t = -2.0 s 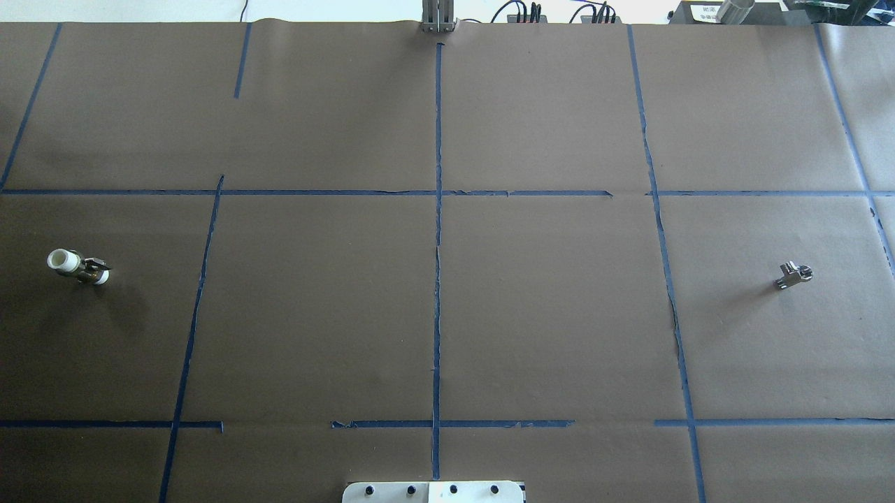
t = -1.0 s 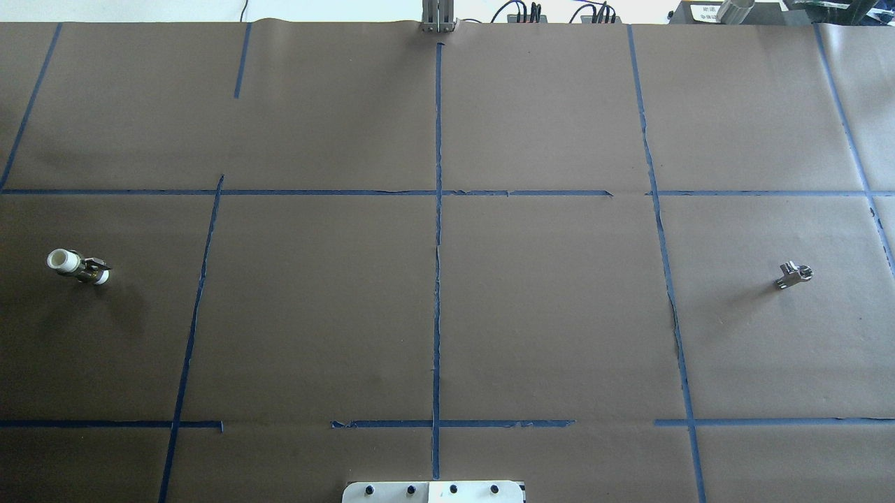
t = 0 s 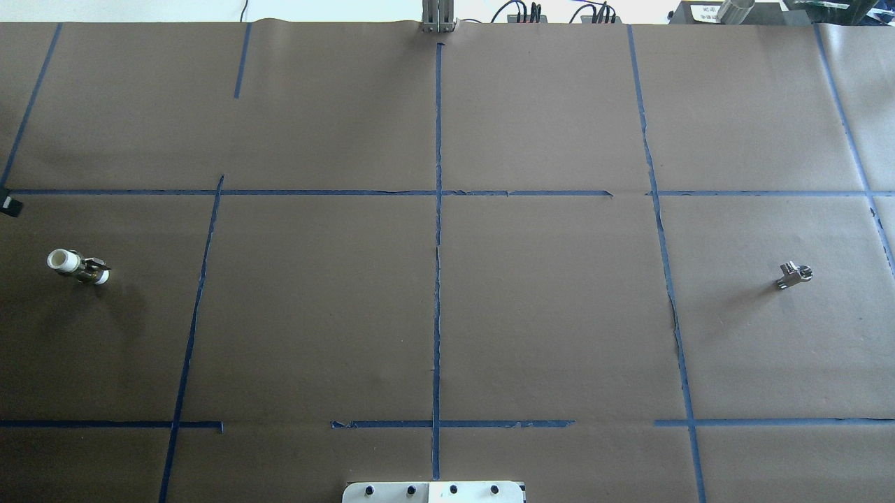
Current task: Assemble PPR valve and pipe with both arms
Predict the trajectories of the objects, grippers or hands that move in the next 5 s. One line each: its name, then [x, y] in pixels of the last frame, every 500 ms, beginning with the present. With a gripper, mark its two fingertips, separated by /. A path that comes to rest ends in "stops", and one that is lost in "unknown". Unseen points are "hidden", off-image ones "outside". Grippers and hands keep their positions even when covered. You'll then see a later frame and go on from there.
white PPR valve with metal handle: [80, 267] [80, 267] [80, 267] [80, 267] [82, 266] [85, 264] [118, 245] [194, 250] [312, 258] [411, 262] [435, 274]
robot's left gripper: outside/[19, 211] [31, 238]/[84, 246] [42, 250]/[94, 259] [37, 256]/[89, 264] [50, 260]/[83, 264] [64, 257]/[84, 260] [88, 241]/[109, 241] [180, 242]/[203, 236] [311, 271]/[332, 263] [408, 259]/[428, 249] [427, 270]/[446, 262]

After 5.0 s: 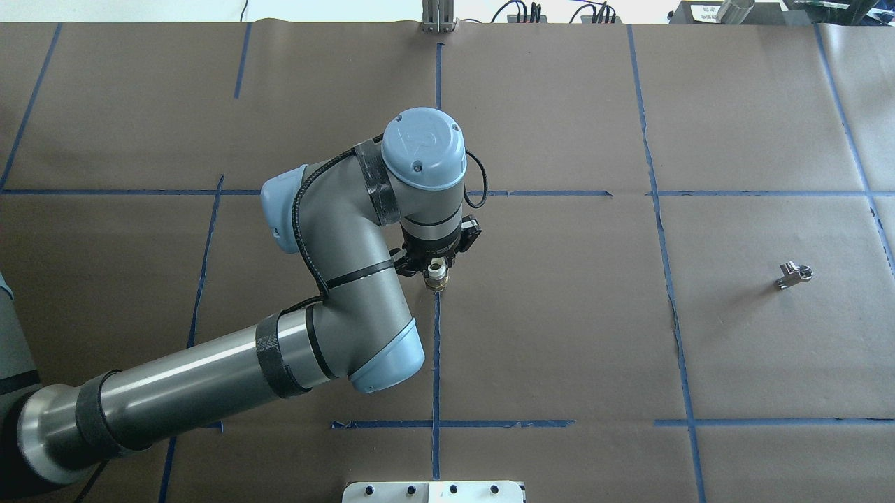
robot's left gripper: [427, 271]/[446, 262] [427, 274]/[447, 265] [422, 277]/[452, 264] [398, 272]/[454, 259] [299, 243]/[356, 246] [117, 184]/[170, 202] outside outside outside stops
robot's right gripper: outside outside outside outside outside outside outside outside [881, 223]/outside [813, 253]/[862, 249] [781, 274]/[829, 265]

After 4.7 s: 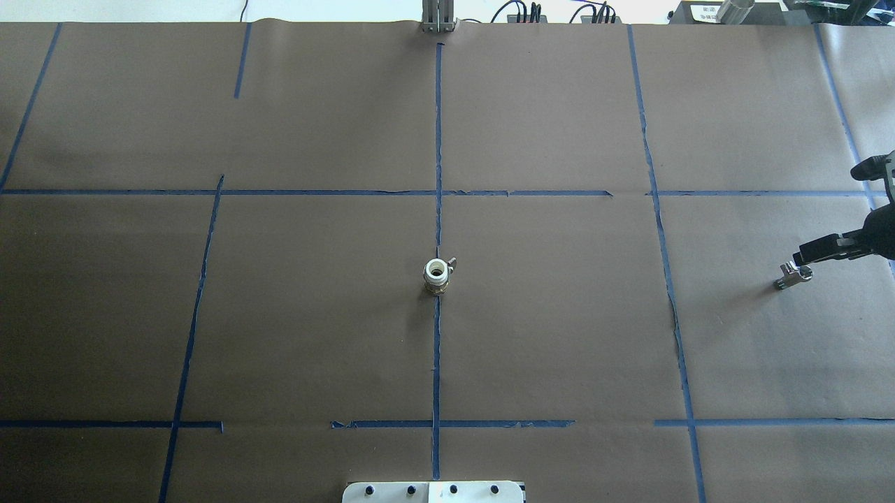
small chrome tee pipe fitting: [794, 275] [794, 275] [794, 275] [794, 275] [781, 265] [718, 229] [607, 197] [537, 200] [499, 221] [462, 242] [435, 258]
robot's right gripper: [795, 262]/[843, 256] [778, 279]/[825, 270] [776, 281]/[823, 271] [783, 278]/[803, 274] [776, 271]/[790, 268] [711, 226]/[725, 225] [596, 197]/[611, 200] [493, 206]/[510, 209] [440, 239]/[457, 237] [433, 262]/[449, 256] [420, 263]/[436, 257]

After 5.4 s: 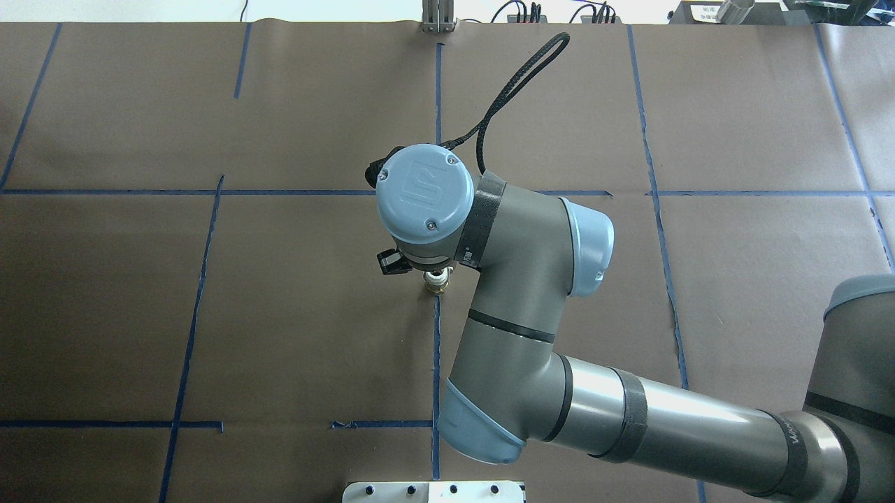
robot's right gripper: [424, 263]/[440, 257] [426, 263]/[442, 257] [425, 265]/[442, 259] [426, 268]/[442, 262] [428, 271]/[444, 264] [427, 272]/[443, 266] [411, 277]/[455, 259] [416, 236]/[473, 219] [511, 152]/[568, 140] [678, 129]/[726, 110] [851, 161]/[891, 140]

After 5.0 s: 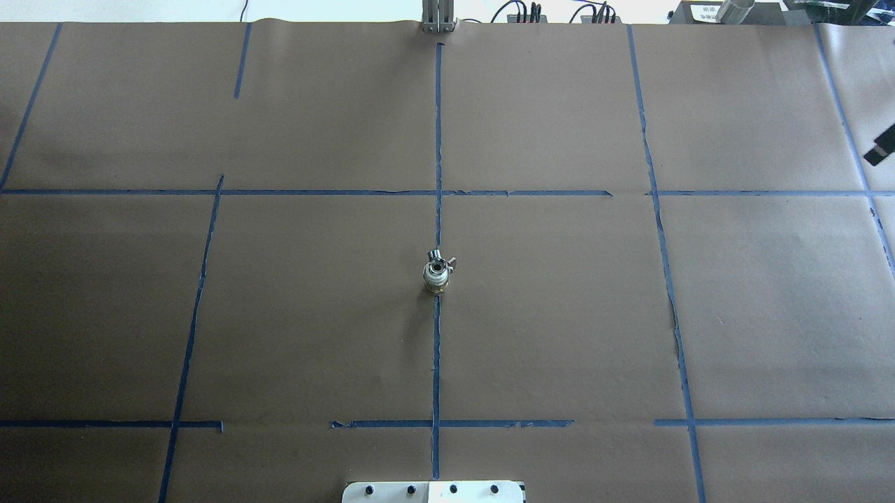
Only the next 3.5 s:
robot's right gripper: [864, 164]/outside outside outside outside outside stops

